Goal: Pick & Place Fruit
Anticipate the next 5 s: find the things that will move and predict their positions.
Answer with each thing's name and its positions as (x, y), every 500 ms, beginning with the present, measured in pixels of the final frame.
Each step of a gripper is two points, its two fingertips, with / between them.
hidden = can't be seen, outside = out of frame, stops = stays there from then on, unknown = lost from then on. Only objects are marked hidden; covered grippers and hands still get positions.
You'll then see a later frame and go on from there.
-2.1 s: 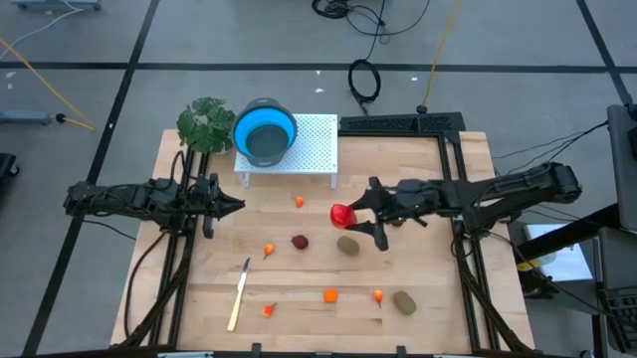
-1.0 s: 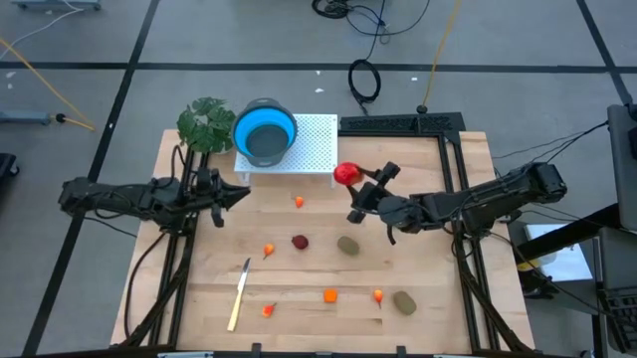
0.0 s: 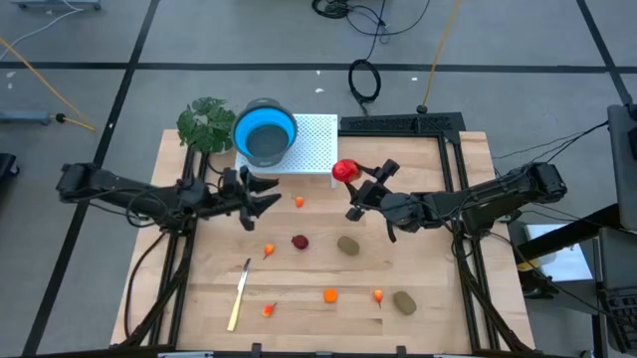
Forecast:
red-orange oblong fruit: (346, 171) (344, 173) (344, 174) (343, 178) (339, 177) (339, 178) (339, 178) (339, 175) (321, 157) (314, 153) (310, 154)
robot's left gripper: (281, 182)/(283, 195) (315, 181)/(320, 200) (334, 175)/(341, 193) (331, 167)/(340, 185) (334, 167)/(341, 185) (335, 170)/(340, 182) (335, 170)/(340, 183) (335, 170)/(340, 183) (314, 149)/(321, 160) (297, 137)/(306, 145) (296, 142)/(302, 145)
robot's right gripper: (344, 178)/(354, 165) (342, 181)/(352, 167) (342, 182)/(351, 168) (341, 185)/(350, 171) (337, 186)/(346, 171) (335, 188)/(347, 171) (334, 190)/(348, 170) (340, 185)/(354, 165) (351, 193)/(365, 172) (359, 202)/(364, 190) (364, 211)/(364, 211)

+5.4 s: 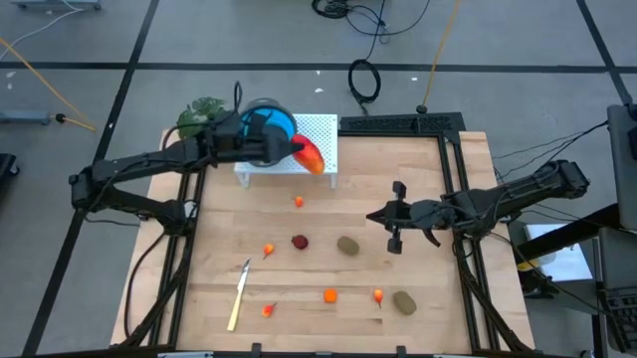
red-orange oblong fruit: (308, 154) (303, 138) (287, 123) (266, 110) (265, 118) hidden hidden hidden hidden hidden (267, 139)
robot's left gripper: (299, 146)/(303, 145) (296, 132)/(302, 136) (278, 108)/(287, 114) (259, 104)/(270, 113) (262, 109)/(271, 120) (270, 124)/(273, 137) (269, 130)/(271, 143) (267, 129)/(269, 142) (268, 131)/(270, 144) (267, 127)/(270, 144) (264, 109)/(271, 126)

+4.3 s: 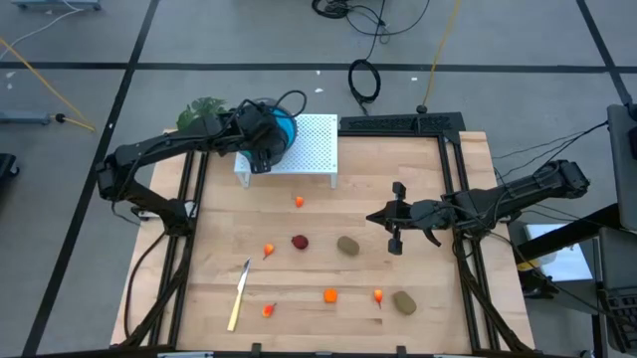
robot's left gripper: (268, 131)/(271, 147) (262, 118)/(265, 135) (276, 122)/(280, 133) (287, 150)/(288, 150) (305, 171)/(305, 172) (319, 200)/(319, 201) (319, 219)/(319, 220) (298, 222)/(298, 222) (272, 219)/(272, 220) (260, 226)/(260, 226) (251, 226)/(251, 226)
robot's right gripper: (367, 218)/(367, 218) (367, 218)/(367, 218) (367, 218)/(367, 218) (368, 218)/(368, 218) (371, 234)/(371, 234) (376, 245)/(376, 245) (382, 257)/(382, 257) (375, 264)/(375, 264) (356, 268)/(356, 268) (343, 265)/(343, 265) (341, 257)/(341, 257)

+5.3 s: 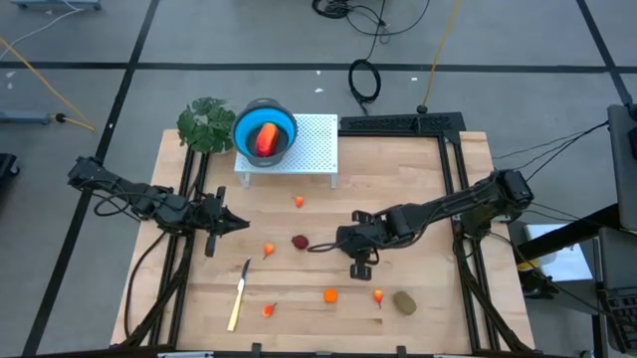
brown kiwi: hidden (348, 246) (348, 246) (348, 246) (348, 246) (348, 246) (348, 246) (343, 244) (330, 241) (317, 235) (315, 234)
robot's right gripper: (347, 253)/(347, 253) (345, 255)/(347, 245) (345, 255)/(348, 236) (344, 251)/(348, 232) (344, 251)/(348, 232) (342, 252)/(347, 234) (345, 254)/(351, 237) (346, 252)/(350, 240) (324, 249)/(329, 242) (308, 235)/(311, 239) (307, 234)/(310, 239)

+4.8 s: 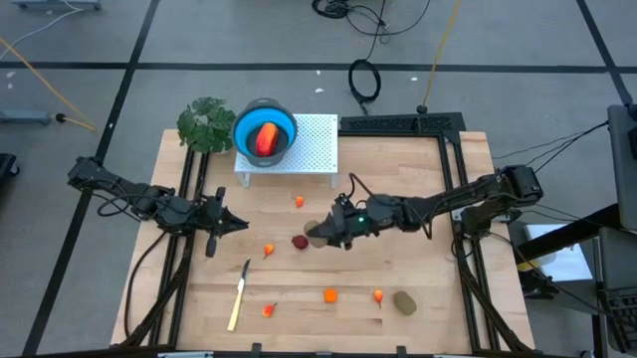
brown kiwi: (316, 235) (315, 233) (316, 217) (319, 200) (325, 192) (329, 196) (330, 197) (327, 198) (323, 201) stops
robot's left gripper: (249, 226)/(249, 227) (249, 226)/(249, 227) (249, 225)/(249, 227) (255, 215)/(255, 217) (270, 211)/(270, 212) (282, 211)/(282, 213) (303, 201)/(307, 214) (305, 193)/(312, 213) (309, 192)/(317, 211) (319, 195)/(326, 214) (323, 194)/(331, 213)
robot's right gripper: (307, 234)/(310, 240) (308, 237)/(310, 233) (307, 229)/(309, 214) (311, 205)/(315, 190) (318, 195)/(323, 181) (325, 200)/(328, 187) (326, 201)/(328, 187) (321, 198)/(324, 185) (318, 205)/(320, 191) stops

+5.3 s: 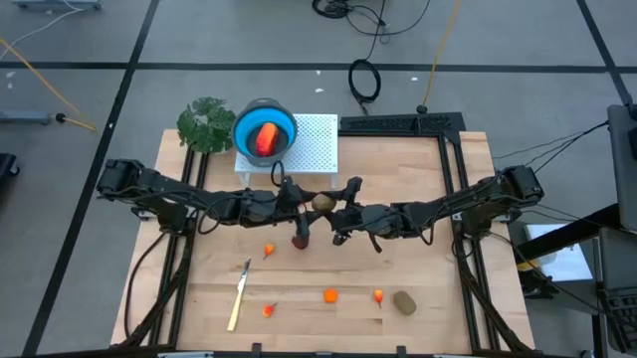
brown kiwi: (323, 203) (323, 205) (304, 185) (276, 148) (262, 127) (254, 122) (251, 124) (252, 128) (253, 136) (254, 142) hidden
robot's left gripper: (325, 198)/(329, 211) (324, 200)/(328, 212) (303, 179)/(309, 192) (274, 141)/(285, 153) (260, 121)/(272, 130) (250, 119)/(261, 126) (250, 120)/(261, 127) (250, 122)/(261, 129) (248, 121)/(262, 130) (251, 108)/(266, 118) (269, 135)/(274, 141)
robot's right gripper: (317, 208)/(321, 193) (317, 211)/(323, 193) (319, 217)/(326, 198) (318, 217)/(319, 208) (317, 215)/(317, 215) (317, 211)/(317, 211) (317, 211)/(317, 211) (317, 211)/(317, 211) (317, 211)/(317, 211) (317, 211)/(317, 211) (322, 219)/(322, 219)

